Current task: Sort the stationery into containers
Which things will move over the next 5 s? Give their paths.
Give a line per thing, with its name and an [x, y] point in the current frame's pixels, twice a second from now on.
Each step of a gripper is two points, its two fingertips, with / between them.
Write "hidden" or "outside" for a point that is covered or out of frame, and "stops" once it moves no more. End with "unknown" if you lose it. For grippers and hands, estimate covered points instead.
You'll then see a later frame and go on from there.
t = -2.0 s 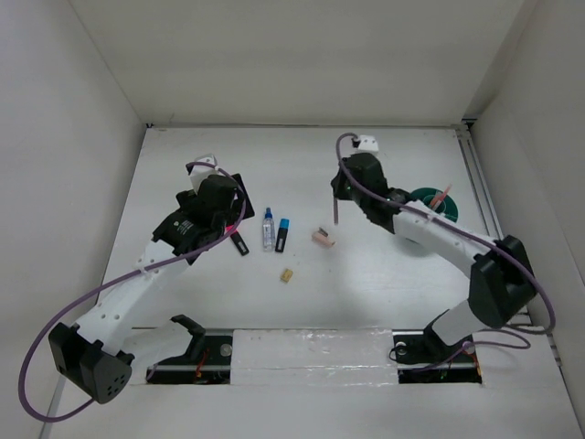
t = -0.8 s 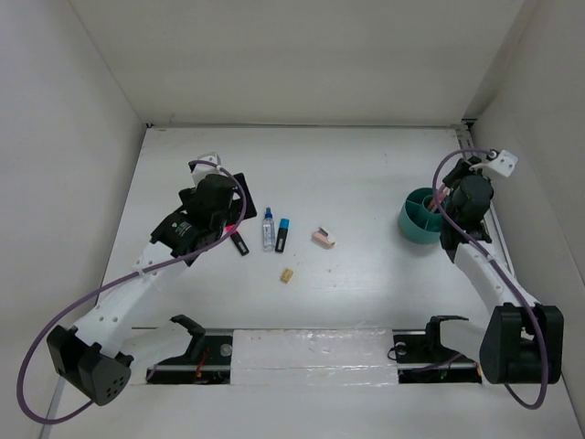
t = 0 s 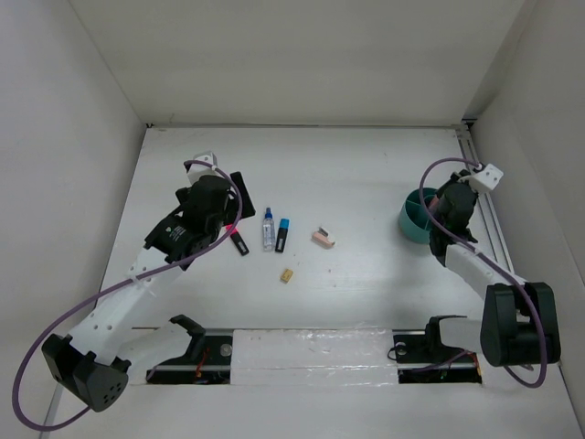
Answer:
robot's left gripper: [212, 209]/[247, 199] [211, 209]/[247, 199] [211, 209]/[247, 199] [208, 209]/[244, 199] [207, 213]/[243, 202] [208, 213]/[243, 203] [209, 214]/[245, 203] [210, 214]/[245, 204] [225, 215]/[259, 205] [282, 222]/[314, 211] [311, 232]/[340, 219]
robot's right gripper: [458, 175]/[459, 176] [457, 178]/[460, 180] [446, 172]/[461, 182] [399, 153]/[432, 163] [325, 209]/[353, 201] [315, 244]/[339, 233] [312, 243]/[335, 228] [310, 238]/[330, 223] [320, 224]/[344, 213] [350, 203]/[381, 198] [355, 214]/[386, 208]

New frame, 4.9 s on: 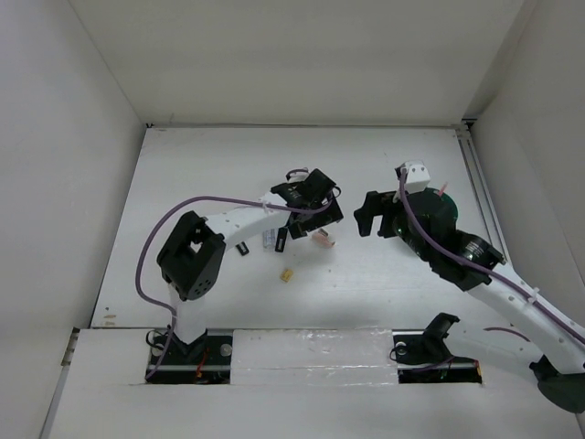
pink mini stapler: [323, 238] [323, 238] [323, 238] [323, 238] [321, 231] [315, 172] [295, 193] [297, 192] [294, 199] [292, 203] hidden
robot's left gripper: [307, 232]/[337, 220] [310, 240]/[338, 225] [311, 245]/[334, 231] [321, 241]/[328, 237] [322, 236]/[329, 232] [309, 172]/[318, 171] [294, 192]/[303, 195] [296, 192]/[304, 196] [295, 199]/[303, 205] [296, 205]/[302, 212] [295, 208]/[302, 215]
robot's right gripper: [355, 211]/[386, 206] [354, 220]/[383, 213] [349, 228]/[376, 217] [354, 230]/[380, 218] [349, 234]/[374, 221] [319, 244]/[336, 232] [300, 229]/[313, 214] [295, 215]/[310, 201] [315, 195]/[330, 188] [295, 196]/[311, 191] [286, 197]/[301, 194]

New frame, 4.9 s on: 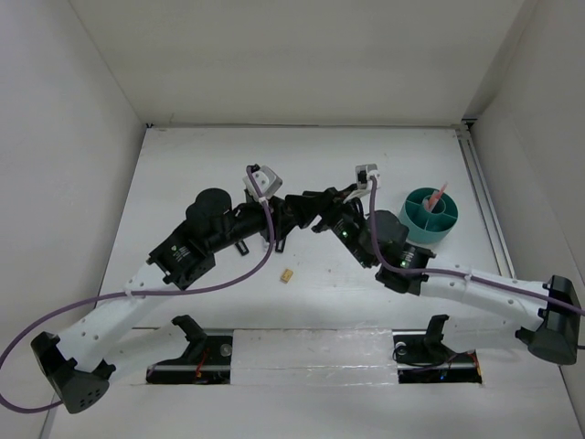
pink mini stapler: hidden [292, 208] [286, 210] [287, 209] [397, 190] [479, 187] [462, 196] [452, 200] [450, 199] hidden hidden
robot's left gripper: [296, 207]/[303, 214] [292, 209]/[299, 216] [286, 213]/[293, 220] [279, 206]/[304, 233] [257, 181]/[293, 194] [251, 184]/[289, 192] [253, 185]/[290, 193] [257, 187]/[293, 195] [259, 188]/[295, 197] [260, 188]/[295, 197] [252, 186]/[289, 193]
robot's right gripper: [286, 195]/[302, 192] [288, 204]/[299, 201] [281, 208]/[289, 206] [286, 205]/[294, 203] [405, 176]/[414, 179] [480, 183]/[488, 189] [466, 194]/[473, 199] [457, 191]/[464, 194] [454, 192]/[461, 196] [452, 190]/[461, 195] [451, 180]/[467, 188]

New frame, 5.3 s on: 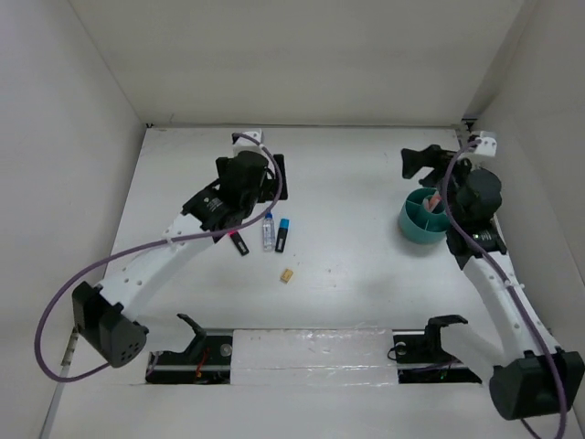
robot's left gripper: [243, 182]/[280, 181] [217, 190]/[250, 179] [192, 185]/[223, 169] [182, 183]/[214, 165] [182, 182]/[214, 164] [183, 182]/[215, 164] [183, 182]/[215, 164] [185, 182]/[217, 164] [188, 180]/[220, 163] [192, 180]/[224, 163] [195, 181]/[227, 164]
robot's right gripper: [404, 149]/[433, 152] [332, 193]/[363, 193] [280, 250]/[311, 257] [275, 254]/[298, 263] [277, 266]/[295, 274] [283, 269]/[297, 276] [288, 272]/[293, 274] [321, 219]/[327, 220] [389, 165]/[396, 166] [408, 158]/[414, 157] [410, 170]/[416, 169]

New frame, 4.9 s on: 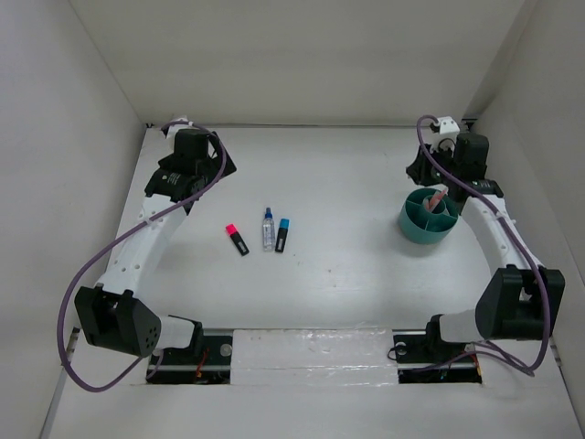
robot's right gripper: [407, 169]/[412, 168] [421, 177]/[427, 177] [423, 182]/[429, 183] [422, 179]/[427, 181] [420, 186]/[425, 188] [420, 187]/[425, 190] [423, 187]/[428, 190] [426, 191]/[431, 194] stops

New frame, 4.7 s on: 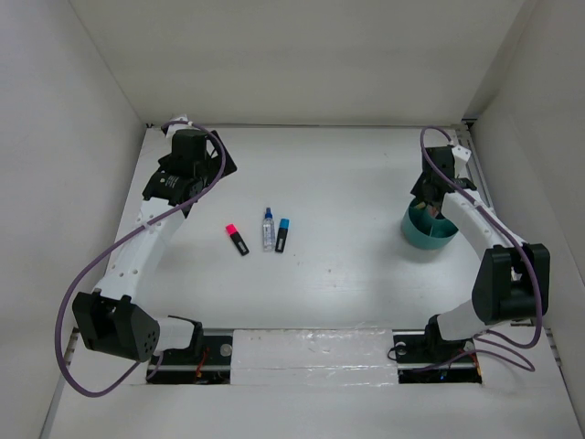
blue-capped black highlighter: [282, 235] [282, 235] [282, 235] [282, 235] [282, 235] [283, 236] [285, 237] [285, 237] [286, 237] [299, 241] [376, 221]
robot's left gripper: [196, 178]/[228, 162] [195, 178]/[227, 162] [192, 184]/[223, 166] [184, 188]/[214, 167] [184, 190]/[214, 171] [184, 190]/[214, 171] [184, 190]/[214, 171] [185, 190]/[215, 171] stops
robot's right gripper: [422, 191]/[432, 197] [419, 187]/[430, 192] [358, 172]/[372, 173] [294, 207]/[323, 206] [282, 212]/[305, 214] [282, 224]/[302, 224] [282, 227]/[299, 227] [280, 229]/[297, 230] [284, 231]/[292, 232] [297, 233]/[305, 233] [384, 183]/[392, 186]

